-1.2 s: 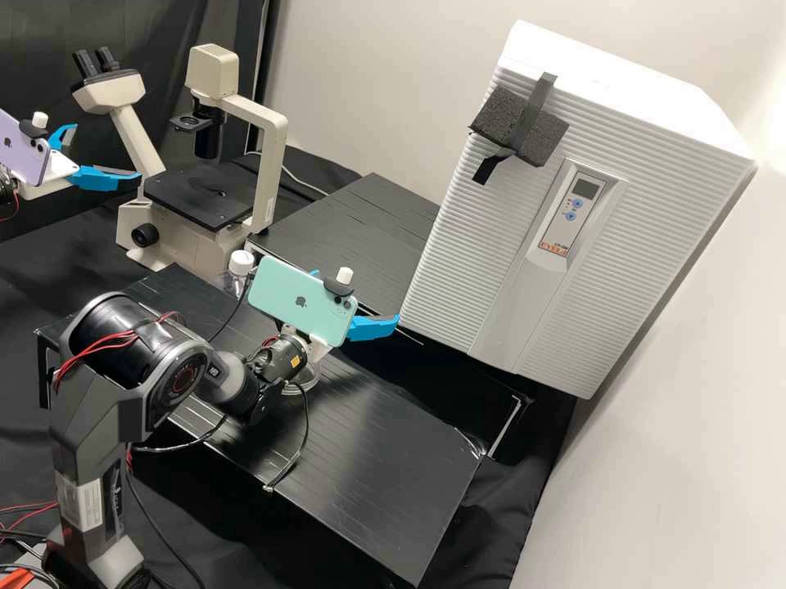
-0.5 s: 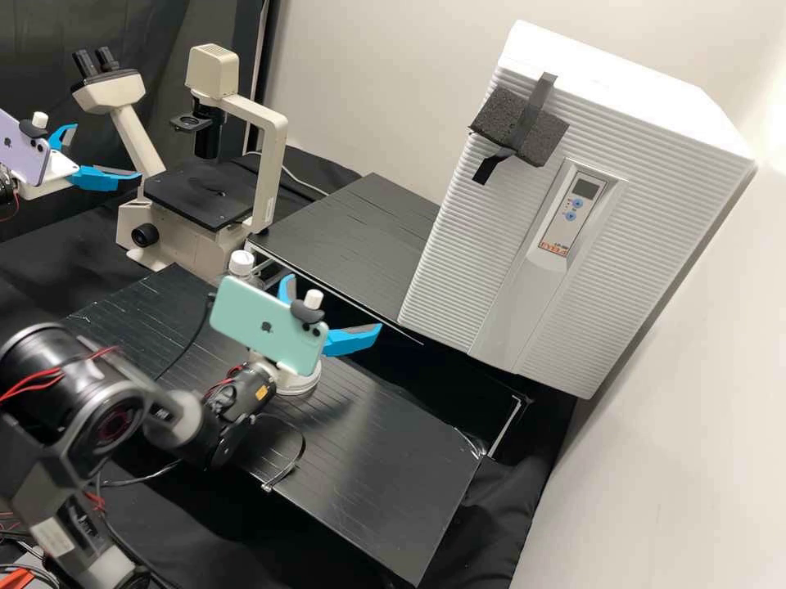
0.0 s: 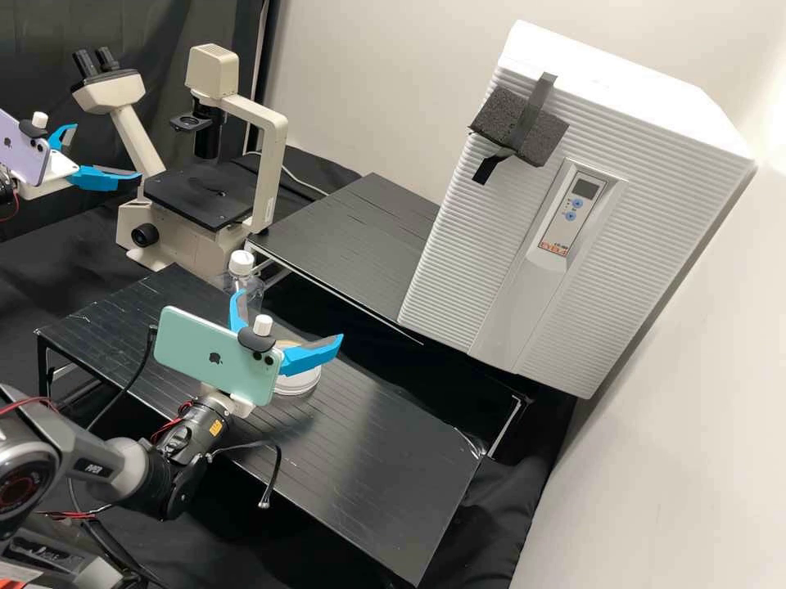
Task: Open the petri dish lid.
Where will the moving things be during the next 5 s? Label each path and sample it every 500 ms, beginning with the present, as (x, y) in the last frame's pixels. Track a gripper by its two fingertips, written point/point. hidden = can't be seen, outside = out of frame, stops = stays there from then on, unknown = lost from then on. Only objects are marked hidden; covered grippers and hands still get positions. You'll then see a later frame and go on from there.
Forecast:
robot's right gripper: (337, 346)/(238, 301) (331, 340)/(230, 298) (334, 349)/(236, 307) (335, 366)/(241, 323) (329, 364)/(248, 330) (334, 368)/(239, 327) (339, 376)/(247, 331) (336, 374)/(258, 334) (333, 374)/(254, 336) (338, 378)/(246, 334) (333, 372)/(254, 334)

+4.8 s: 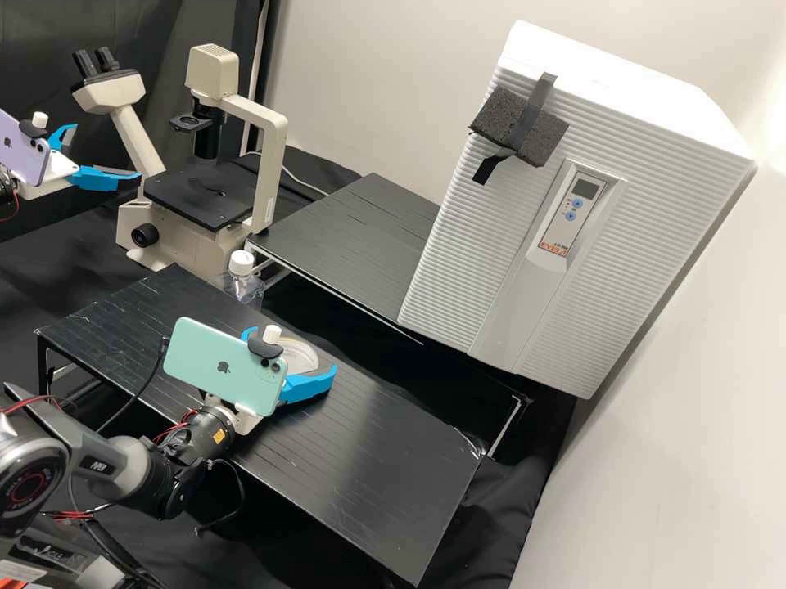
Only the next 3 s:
clear petri dish lid: (290, 364) (290, 361) (318, 377) (347, 394) (363, 406) (361, 412) (359, 418)
robot's right gripper: (333, 372)/(254, 334) (334, 371)/(255, 333) (343, 359)/(262, 314) (390, 411)/(328, 344) (396, 431)/(340, 366) (396, 441)/(333, 366) (389, 434)/(326, 355)

